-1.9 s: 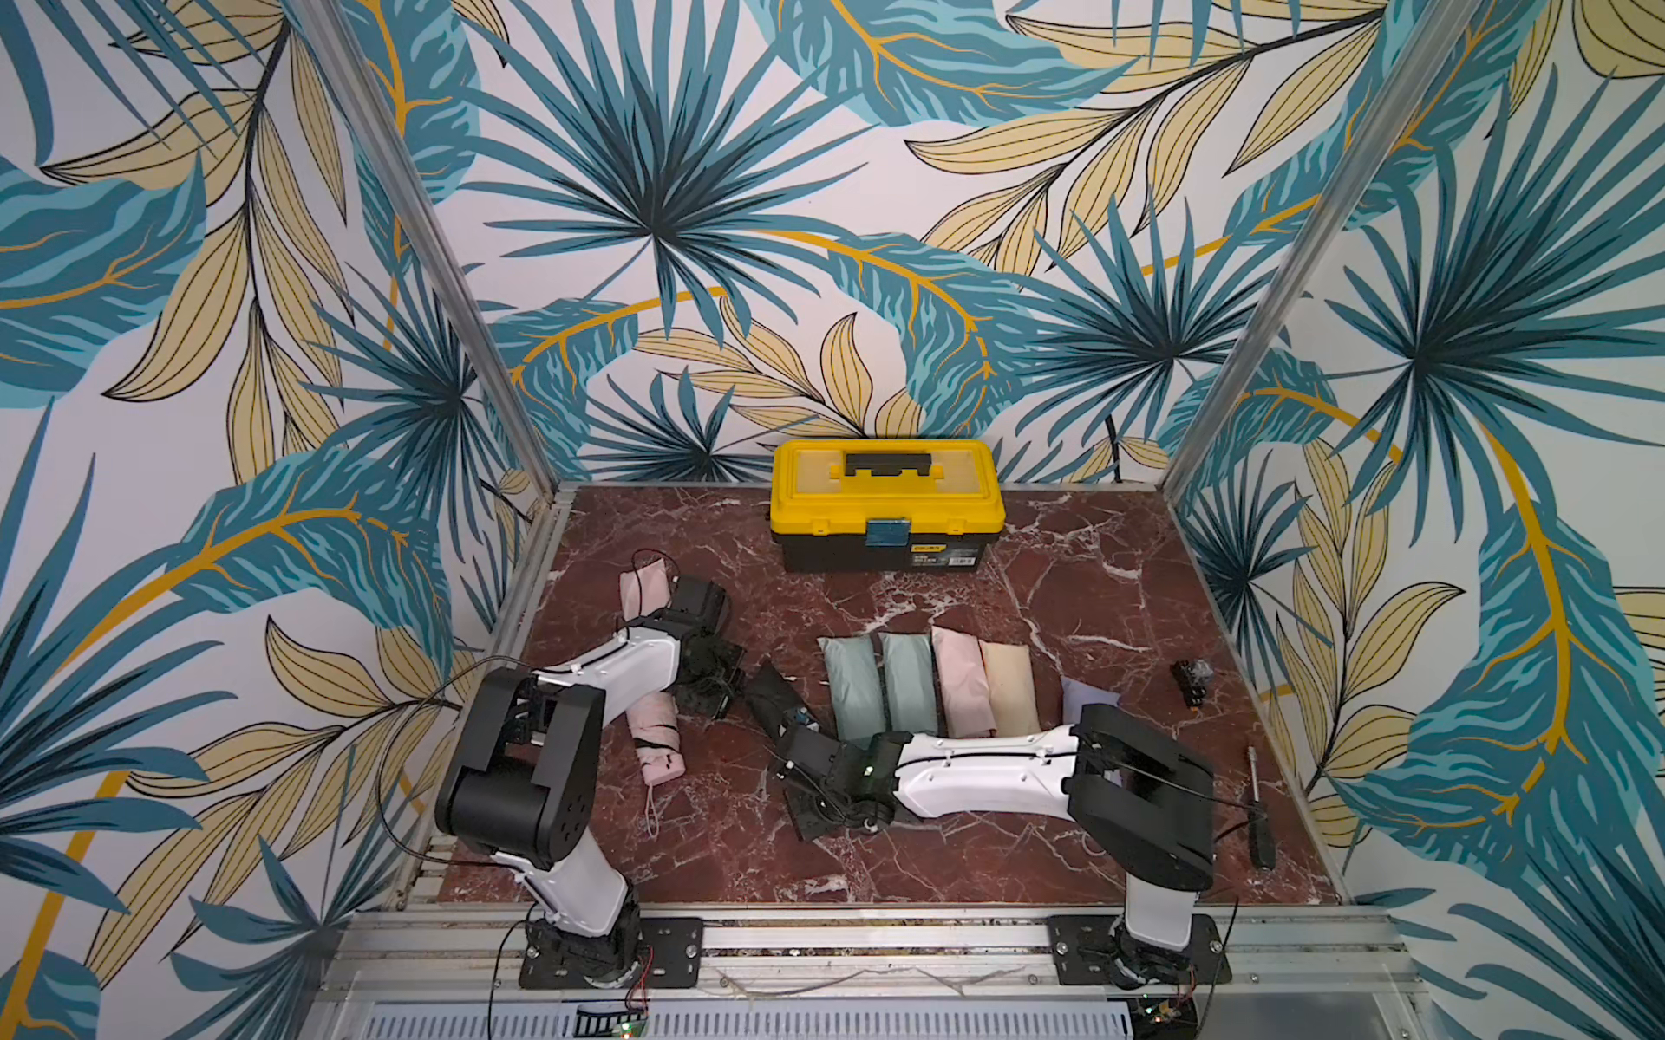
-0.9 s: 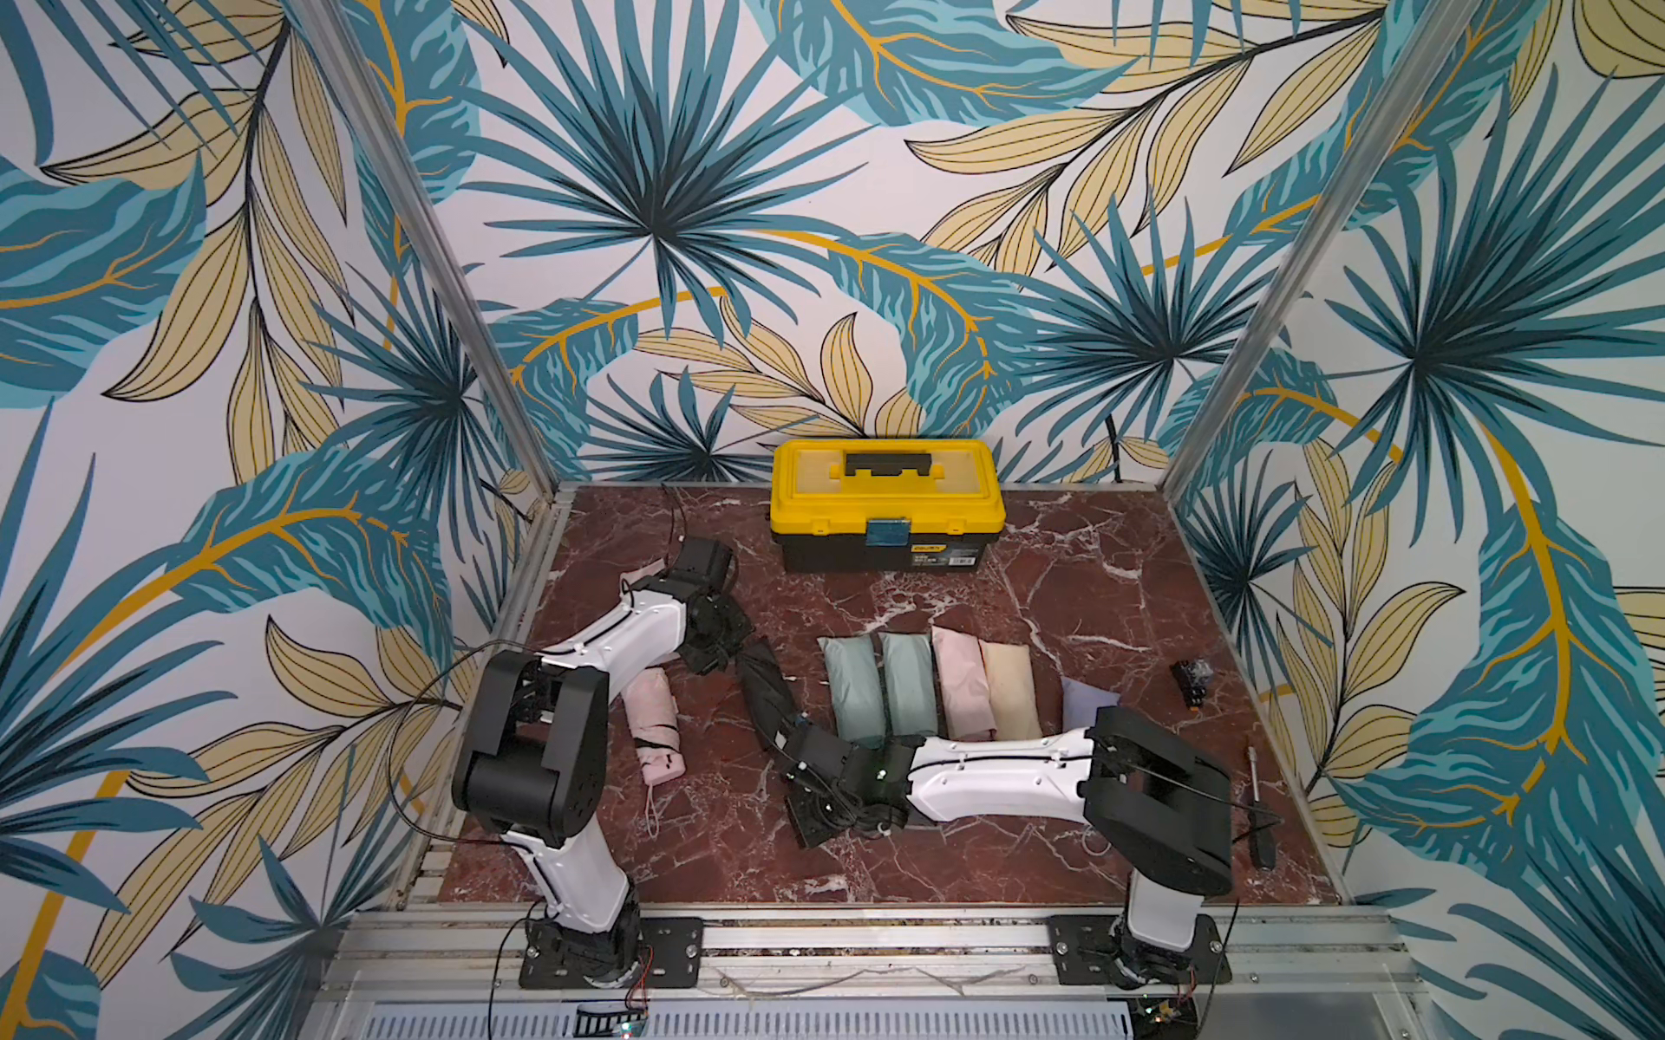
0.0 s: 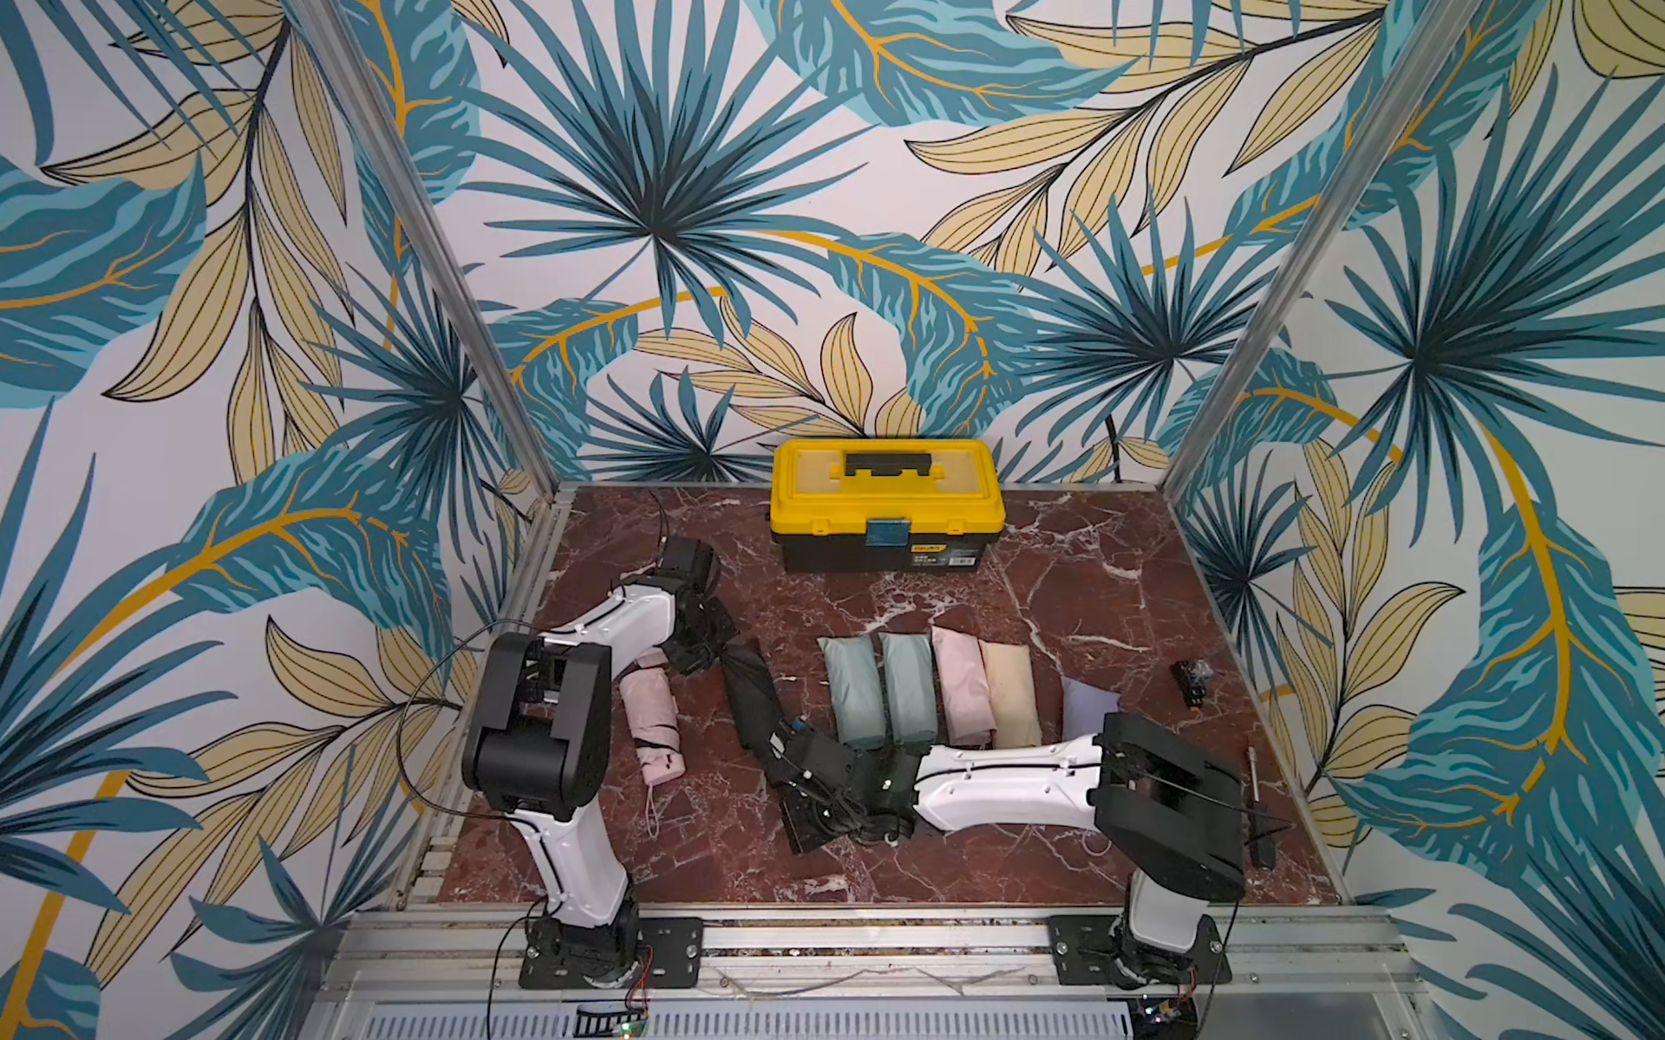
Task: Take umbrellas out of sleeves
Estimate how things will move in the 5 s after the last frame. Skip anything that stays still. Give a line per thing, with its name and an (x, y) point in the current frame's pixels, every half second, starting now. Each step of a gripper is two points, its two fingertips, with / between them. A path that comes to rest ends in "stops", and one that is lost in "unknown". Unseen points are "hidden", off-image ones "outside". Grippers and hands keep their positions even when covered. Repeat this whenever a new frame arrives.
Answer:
robot's left gripper: (716, 649)/(717, 649) (708, 645)/(724, 634) (741, 597)/(765, 587) (745, 635)/(772, 632) (746, 658)/(765, 657) (752, 656)/(753, 656) (745, 635)/(746, 635) (728, 617)/(752, 619) (719, 636)/(750, 638) (725, 659)/(750, 659) (741, 675)/(743, 675)

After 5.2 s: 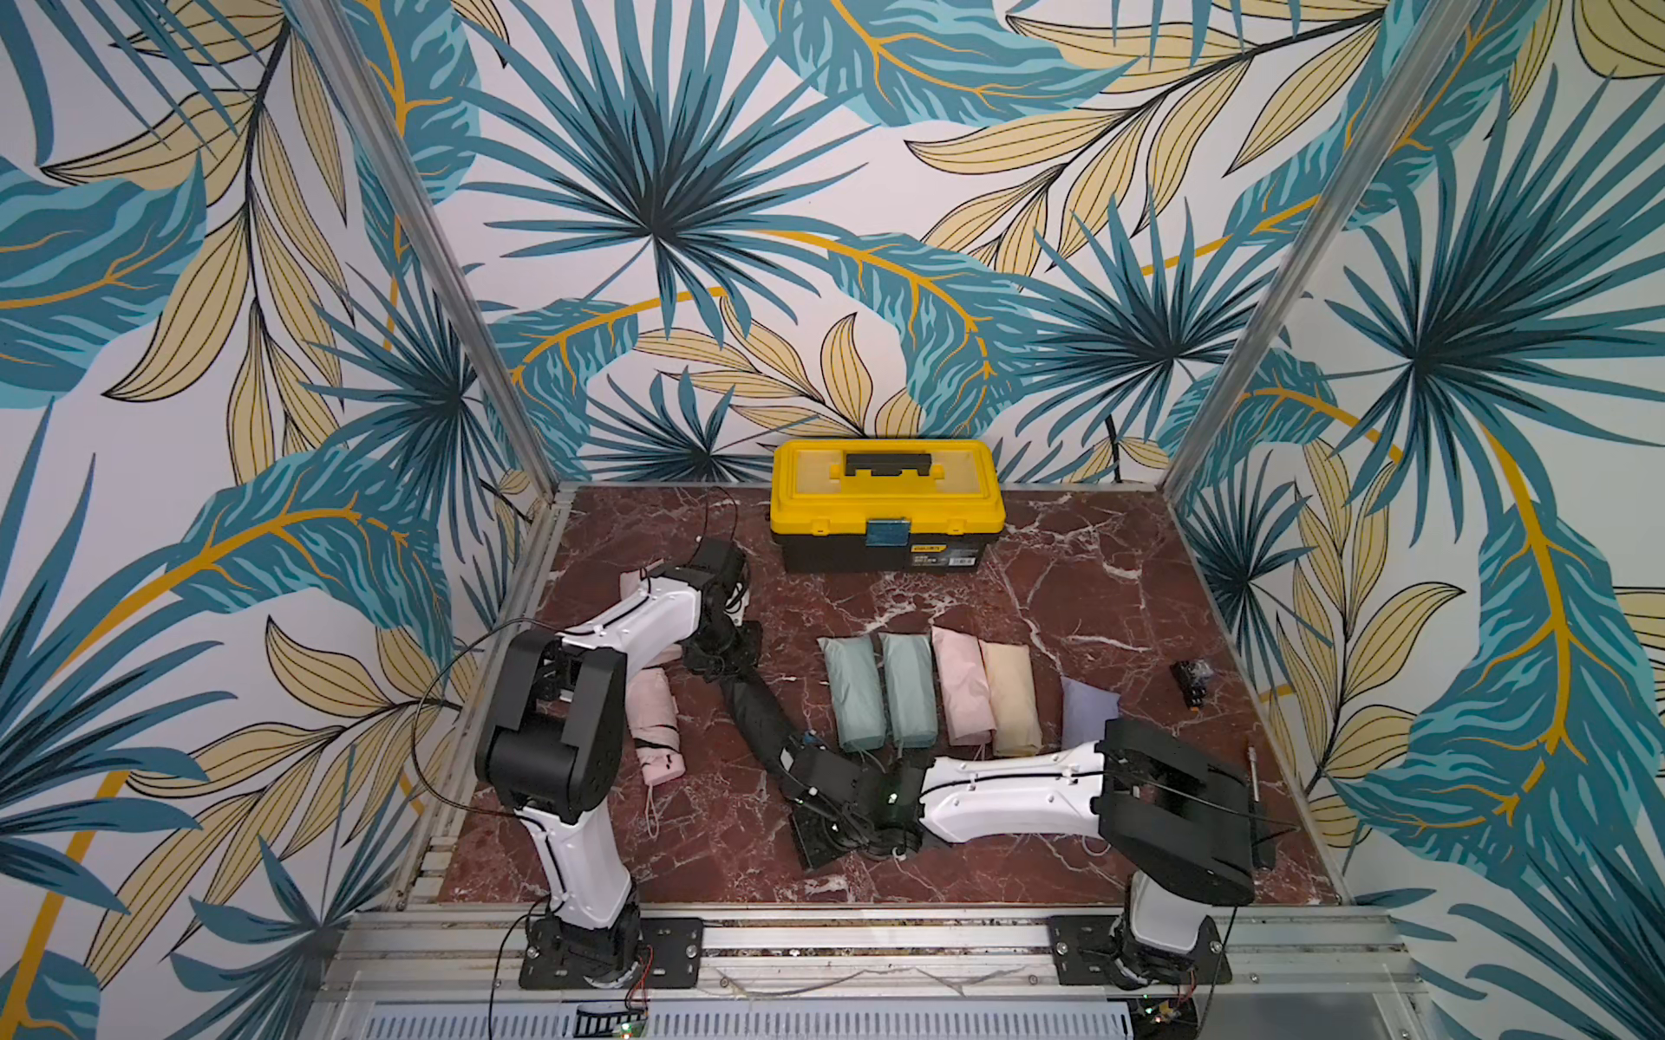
black umbrella sleeve: (749, 702) (744, 697) (730, 668) (716, 640) (702, 611) stops
robot's left gripper: (743, 669)/(744, 669) (735, 653)/(736, 653) (726, 650)/(728, 650) (721, 614)/(722, 614) (697, 571)/(701, 573) (710, 576)/(715, 578) (693, 558)/(706, 566) (698, 525)/(723, 532) (764, 539)/(784, 536) (730, 499)/(751, 496) (718, 498)/(740, 494)
robot's right gripper: (797, 840)/(798, 839) (791, 829)/(792, 828) (795, 822)/(796, 821) (817, 846)/(818, 845) (806, 850)/(823, 843) (808, 850)/(826, 843) (813, 849)/(830, 841) (796, 827)/(828, 805) (790, 765)/(820, 743) (767, 768)/(797, 746) (736, 743)/(769, 730)

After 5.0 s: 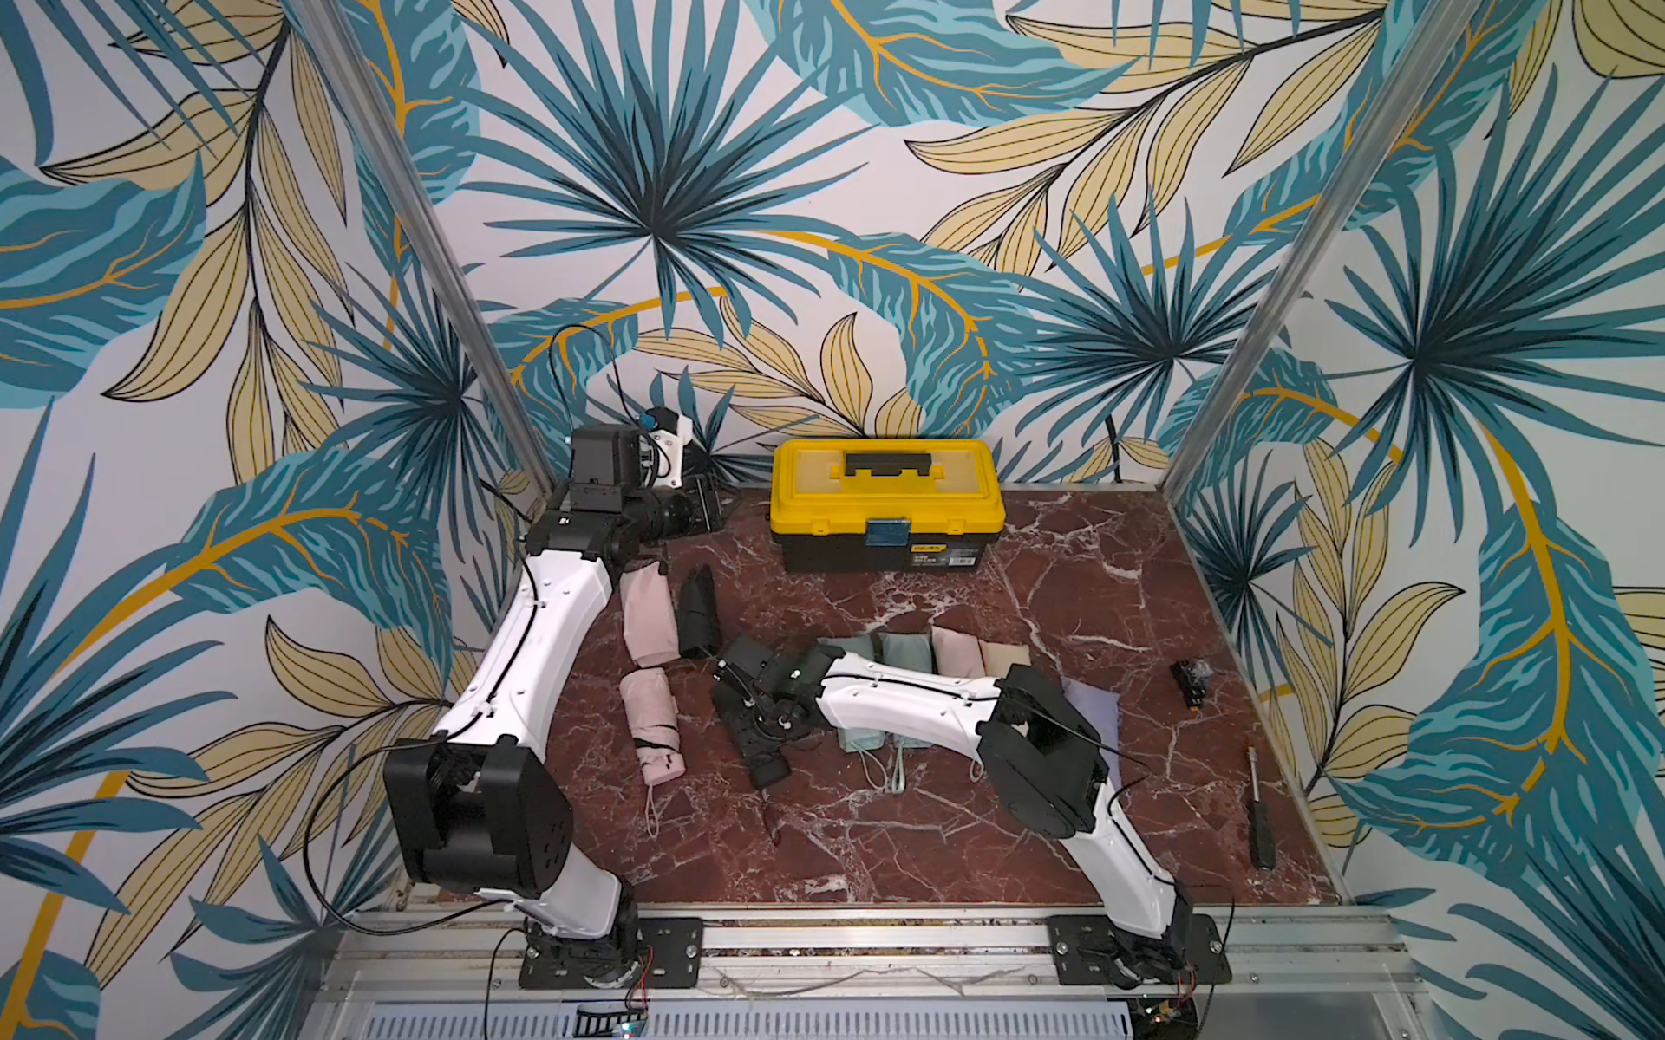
black folded umbrella: (749, 733) (718, 728) (709, 715) (704, 711) stops
robot's left gripper: (718, 498)/(740, 494) (717, 499)/(738, 495) (715, 501)/(736, 496) (714, 502)/(734, 496) (716, 505)/(736, 499) (729, 515)/(747, 509) (728, 515)/(746, 509) (724, 511)/(742, 505) (725, 513)/(741, 507) (724, 515)/(740, 508) (751, 525)/(767, 521)
robot's right gripper: (736, 742)/(769, 730) (704, 734)/(738, 730) (696, 716)/(730, 718) (684, 710)/(720, 715) (743, 691)/(784, 685) (855, 780)/(892, 770) (860, 777)/(890, 768) (866, 776)/(885, 770) (869, 775)/(871, 774) (856, 776)/(857, 776) (839, 800)/(840, 800)

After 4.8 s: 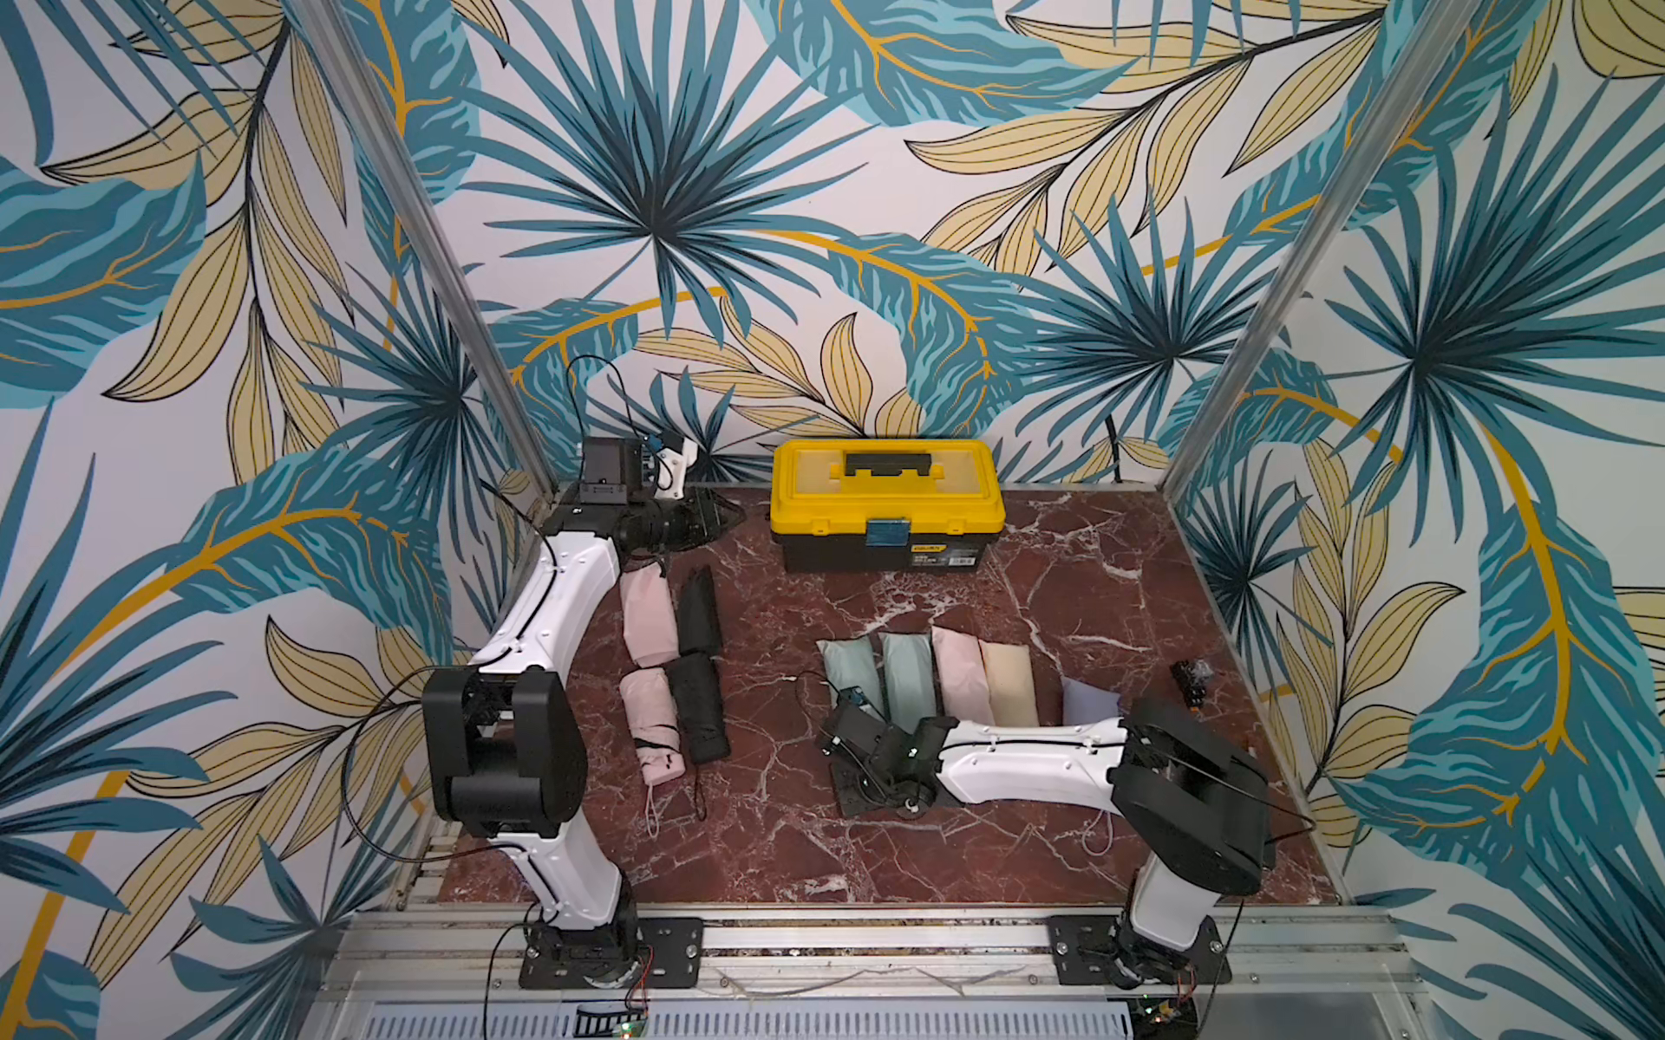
mint green umbrella sleeve: (856, 692) (854, 718) (852, 731) (851, 733) (851, 733) (851, 733) (851, 733) (851, 733) (838, 731) stops
mint green folded umbrella: (858, 705) (858, 731) (858, 744) (858, 746) (858, 746) (858, 746) (858, 746) (858, 746) (848, 751) (850, 758) (852, 764)
robot's left gripper: (731, 519)/(746, 514) (791, 545)/(809, 547) (802, 641)/(825, 643) (789, 669)/(814, 667) (796, 684)/(818, 678) (802, 692)/(823, 686) (811, 690)/(817, 688) (811, 688)/(812, 688) (794, 683)/(795, 683) stops
robot's right gripper: (848, 787)/(849, 787) (847, 825)/(848, 824) (874, 831)/(875, 830) (883, 830)/(884, 830) (873, 827)/(874, 827) (867, 826)/(869, 826) (867, 825)/(867, 825) (864, 826)/(865, 825) (864, 837)/(865, 837) (872, 849)/(873, 849) (880, 861)/(881, 861)

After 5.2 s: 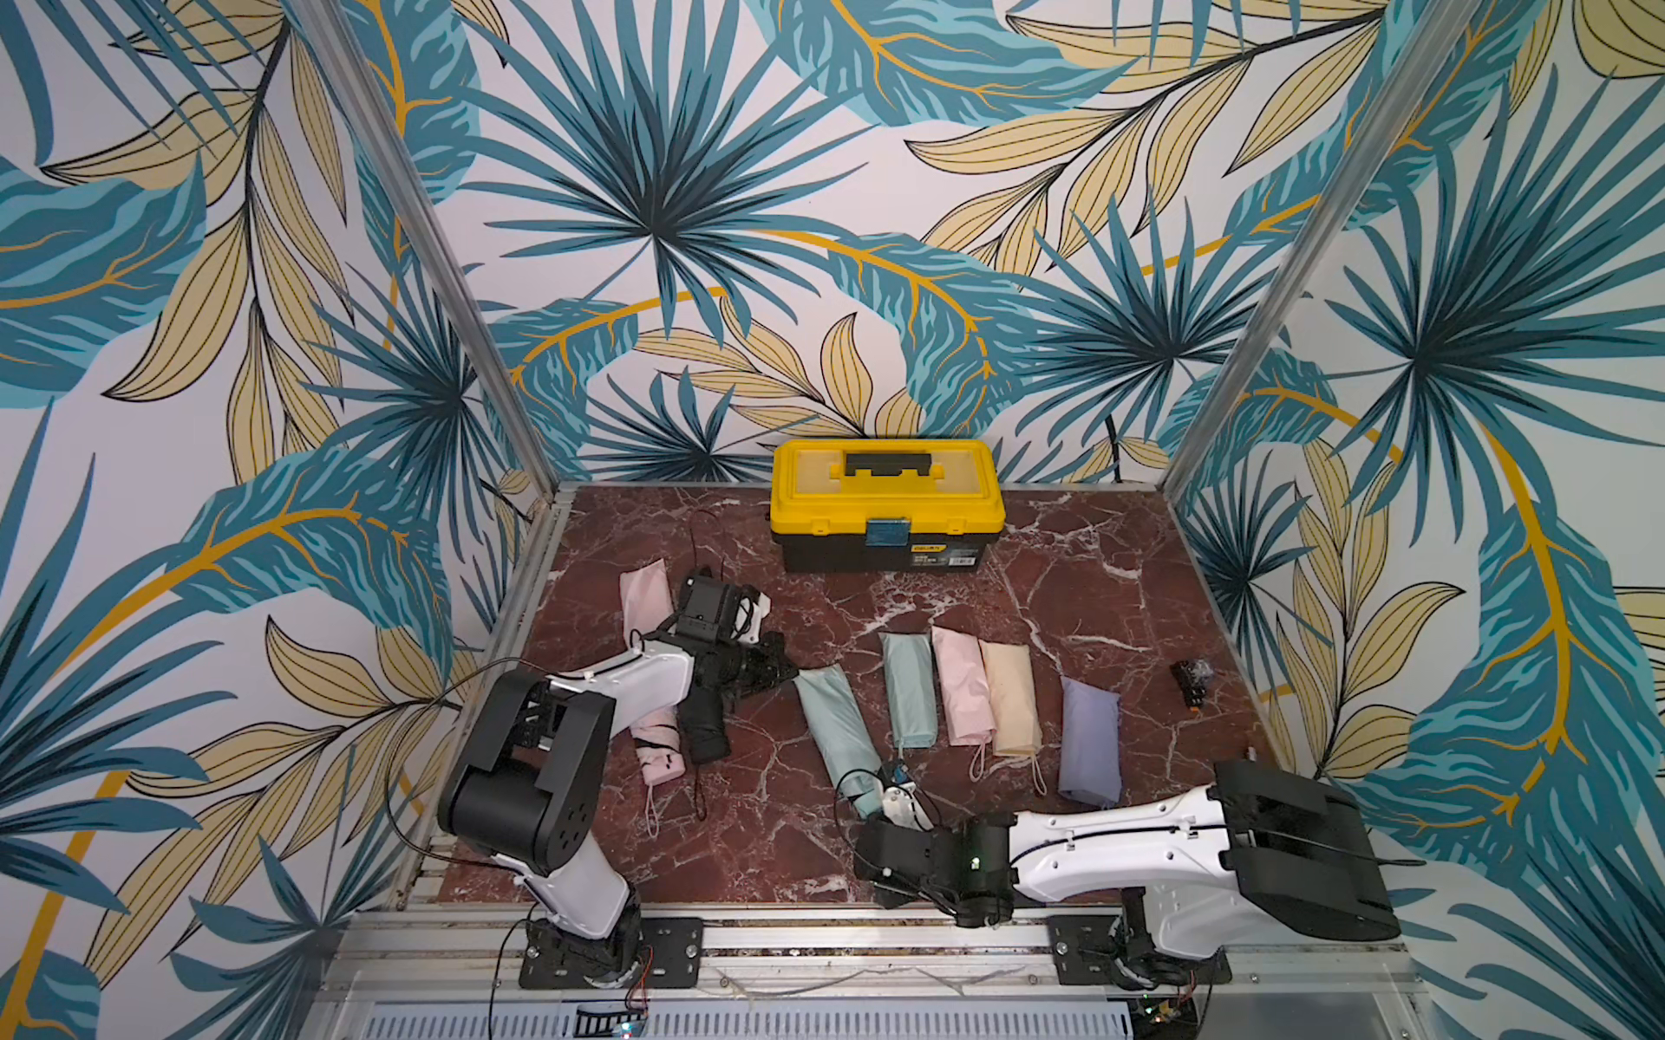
mint green umbrella sleeve: (838, 725) (813, 695) (788, 665) (775, 647) (771, 639) (768, 633) (773, 640) (775, 645) (770, 679) (768, 690) (771, 695)
mint green folded umbrella: (853, 767) (825, 736) (797, 704) (784, 686) (781, 676) (779, 670) (786, 679) (788, 686) (794, 718) (801, 725) (805, 729)
robot's left gripper: (795, 670)/(795, 670) (777, 640)/(778, 640) (753, 608)/(754, 608) (736, 570)/(737, 570) (734, 568)/(735, 568) (737, 573)/(738, 573) (738, 579)/(739, 578) (739, 580)/(739, 580) (734, 564)/(735, 563) (753, 591)/(770, 585) (727, 640)/(753, 638)
robot's right gripper: (884, 860)/(885, 860) (844, 826)/(846, 825) (809, 783)/(809, 782) (781, 738)/(782, 737) (775, 741)/(776, 741) (788, 752)/(788, 752) (799, 762)/(800, 762) (800, 771)/(800, 771) (819, 805)/(820, 805) (843, 808)/(844, 808) (845, 808)/(846, 808)

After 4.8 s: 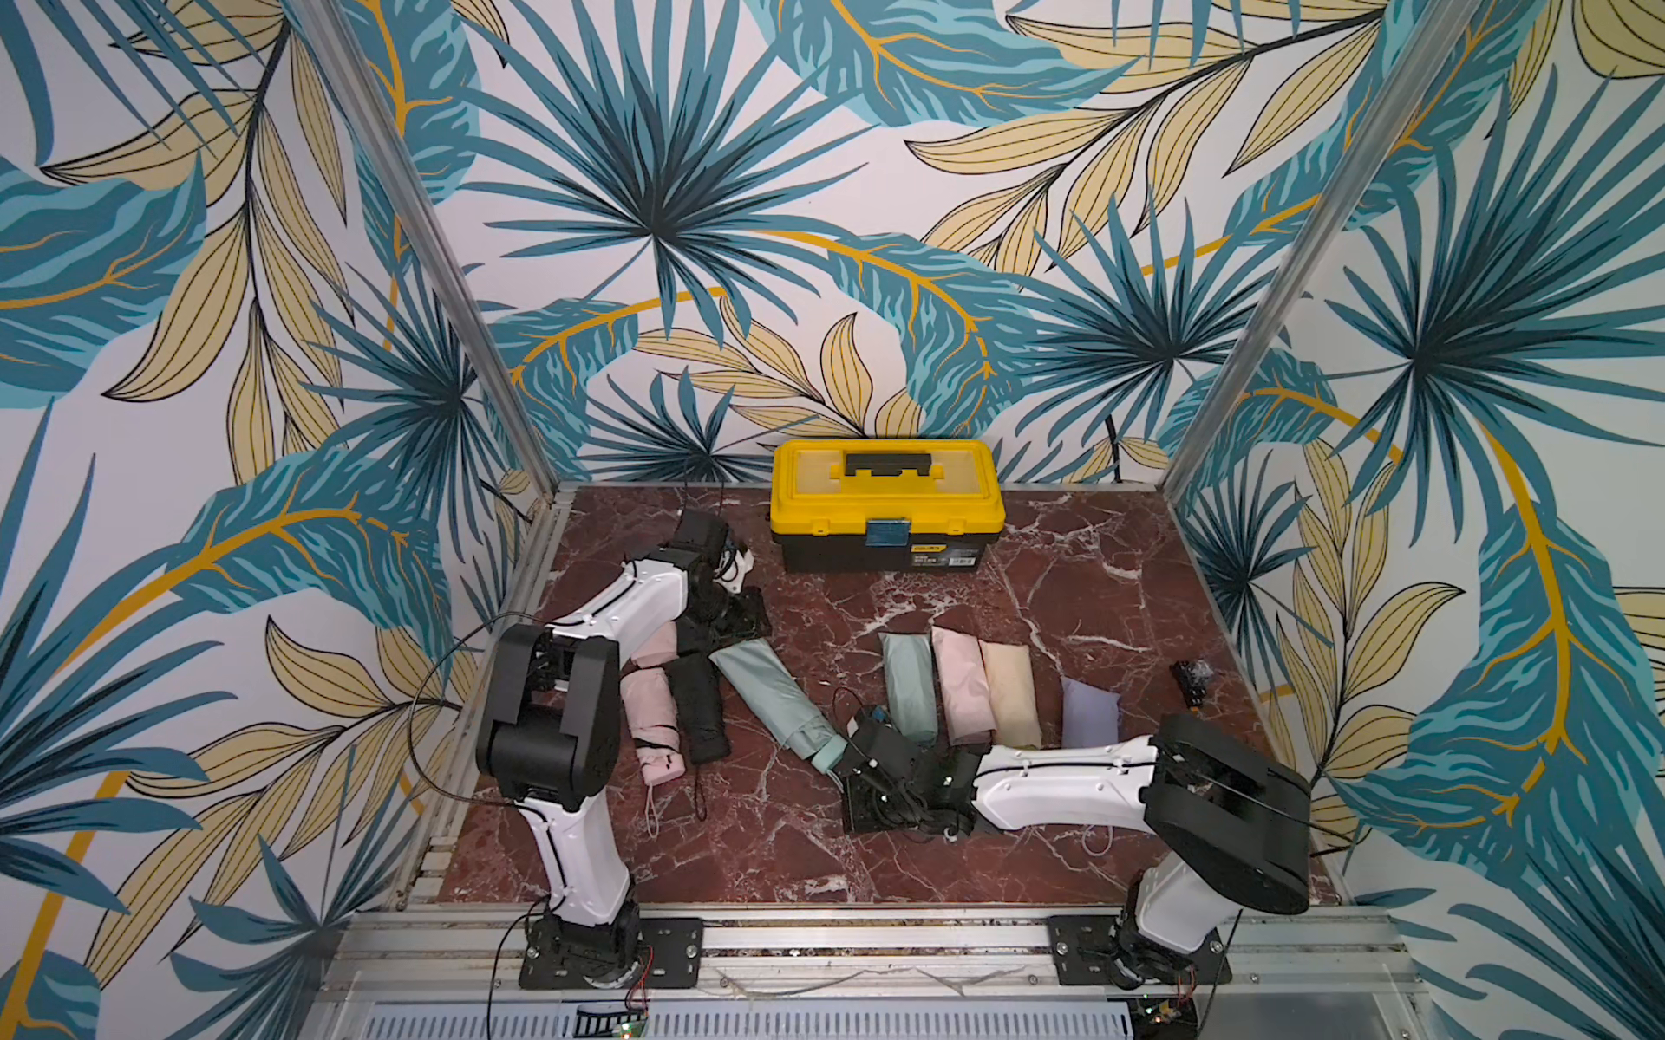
mint green umbrella sleeve: (770, 694) (772, 697) (773, 699) (775, 702) (777, 690) (772, 678) (763, 664) (747, 634) (749, 617) (745, 613) (742, 598)
robot's left gripper: (748, 633)/(769, 630) (731, 651)/(758, 649) (737, 647)/(763, 646) (747, 653)/(760, 653) (757, 644)/(758, 644) (750, 621)/(751, 621) (748, 608)/(749, 608) (755, 575)/(756, 575) (759, 556)/(760, 557) (748, 558)/(749, 558) (739, 528)/(740, 528)

